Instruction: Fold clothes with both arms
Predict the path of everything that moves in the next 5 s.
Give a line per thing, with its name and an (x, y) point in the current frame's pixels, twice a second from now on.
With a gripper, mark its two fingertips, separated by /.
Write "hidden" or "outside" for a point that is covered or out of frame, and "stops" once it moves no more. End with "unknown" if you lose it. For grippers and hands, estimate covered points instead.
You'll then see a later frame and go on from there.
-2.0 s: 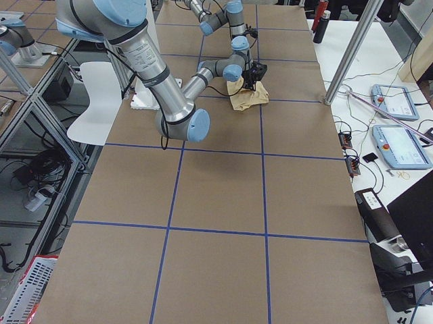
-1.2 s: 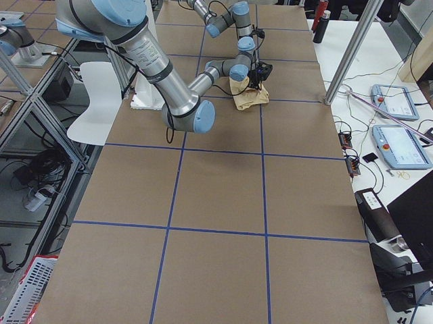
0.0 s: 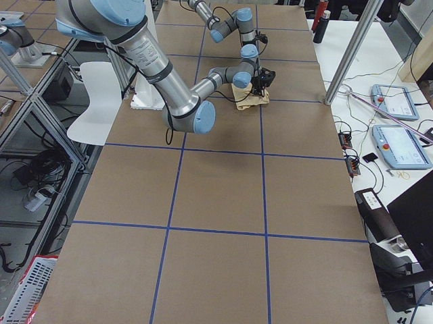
robot's left gripper: (254, 72)/(254, 72) (254, 72)/(255, 72) (252, 67)/(256, 71) (253, 60)/(257, 64) (253, 47)/(256, 51) (254, 44)/(257, 48) (254, 44)/(257, 48) (254, 44)/(257, 48) (255, 43)/(258, 47) (259, 38)/(262, 42) (266, 23)/(266, 28)
robot's right gripper: (262, 95)/(262, 95) (263, 93)/(262, 94) (267, 86)/(261, 95) (264, 79)/(258, 91) (247, 77)/(244, 88) (239, 81)/(240, 91) (244, 82)/(245, 91) (257, 82)/(258, 91) (273, 79)/(275, 88) (281, 73)/(283, 83) (290, 72)/(292, 82)

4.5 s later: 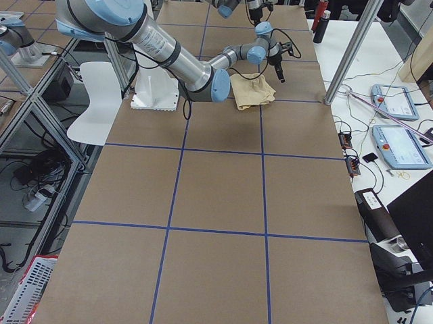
robot's left gripper: (259, 38)/(262, 42) (266, 23)/(266, 28) (270, 15)/(270, 19) (267, 13)/(267, 18) (267, 0)/(263, 8) outside outside outside outside/(246, 2) outside/(242, 2) outside/(240, 3)
robot's right gripper: (281, 73)/(283, 83) (290, 72)/(292, 82) (296, 96)/(298, 109) (301, 131)/(305, 147) (292, 175)/(300, 194) (277, 196)/(285, 217) (261, 197)/(264, 221) (254, 197)/(254, 221) (245, 203)/(244, 227) (241, 208)/(239, 232) (236, 217)/(236, 240)

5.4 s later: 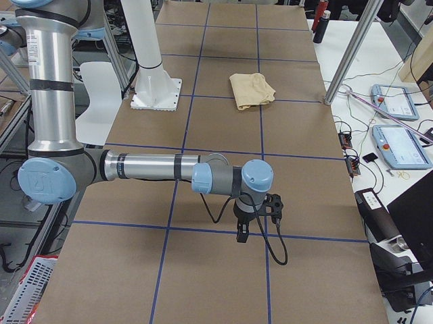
robot's right gripper: (239, 215)/(239, 239) (246, 204)/(246, 227) (246, 202)/(245, 225) stops

